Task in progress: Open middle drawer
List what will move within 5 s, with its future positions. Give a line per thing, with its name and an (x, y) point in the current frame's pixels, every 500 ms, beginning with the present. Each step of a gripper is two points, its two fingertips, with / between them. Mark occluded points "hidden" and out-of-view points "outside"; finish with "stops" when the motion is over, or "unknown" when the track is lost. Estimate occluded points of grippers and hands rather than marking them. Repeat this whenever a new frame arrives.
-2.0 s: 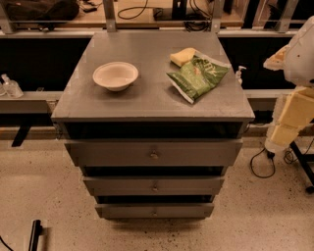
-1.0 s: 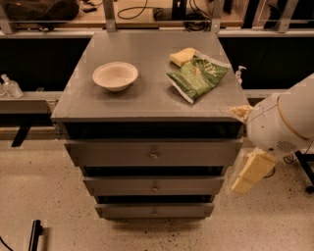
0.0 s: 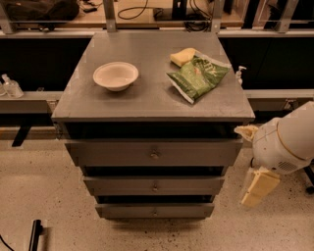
robot gripper with yellow fingers: (235, 129)/(246, 205) (244, 151)/(253, 224) (225, 158)/(235, 228) (205, 167)/(217, 232) (198, 171)/(211, 234) (193, 176)/(207, 236) (190, 182)/(206, 238) (189, 181)/(204, 233) (191, 176)/(202, 225) (194, 170)/(202, 218) (194, 171)/(197, 209)

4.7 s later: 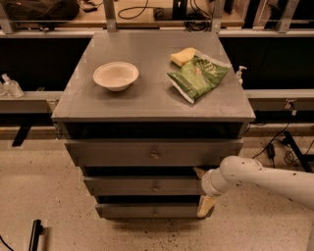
gray wooden drawer with knob: (154, 185) (154, 185) (154, 187) (154, 190) (154, 193) (154, 195) (154, 195) (154, 195) (154, 195) (154, 196) (154, 200)
robot gripper with yellow fingers: (194, 168)/(200, 216) (193, 172)/(195, 205) (193, 177)/(194, 205) (192, 182)/(195, 211) (189, 188)/(195, 222) (186, 188)/(197, 230) (184, 179)/(196, 229) (183, 178)/(193, 226) (184, 188)/(191, 221) (185, 199)/(189, 219) (186, 208)/(193, 227)

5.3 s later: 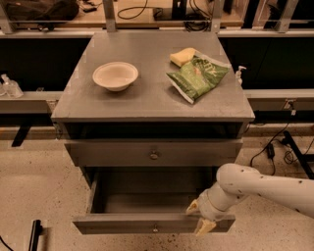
gray wooden drawer with knob: (154, 202) (154, 202) (154, 202) (154, 202) (154, 202) (154, 207) stops
robot gripper with yellow fingers: (187, 213)/(197, 234) (184, 199)/(206, 248) (184, 202)/(205, 249) (186, 210)/(201, 245) (188, 213)/(198, 242) (191, 223)/(197, 241) (194, 227)/(204, 249) (196, 220)/(212, 244) (193, 200)/(200, 225) (194, 201)/(195, 206) (188, 205)/(189, 208)

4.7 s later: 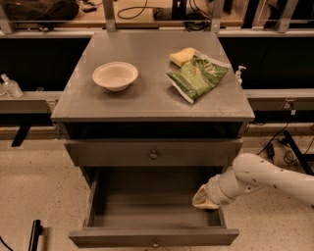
robot gripper with yellow fingers: (193, 201)/(194, 205) (185, 207)/(187, 210) (182, 212)/(183, 216) (180, 217)/(181, 221) (179, 223)/(180, 226) (177, 226)/(178, 229) (176, 228)/(178, 231) (176, 230)/(178, 233) stops

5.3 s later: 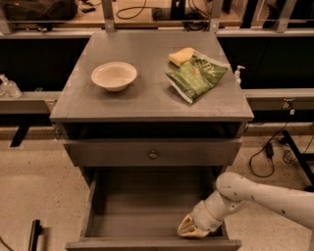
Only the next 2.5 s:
robot gripper with yellow fingers: (178, 231)/(180, 235) (185, 229)/(187, 233) (193, 225)/(195, 230) (198, 222)/(199, 229) (199, 209)/(204, 241) (201, 197)/(210, 249)

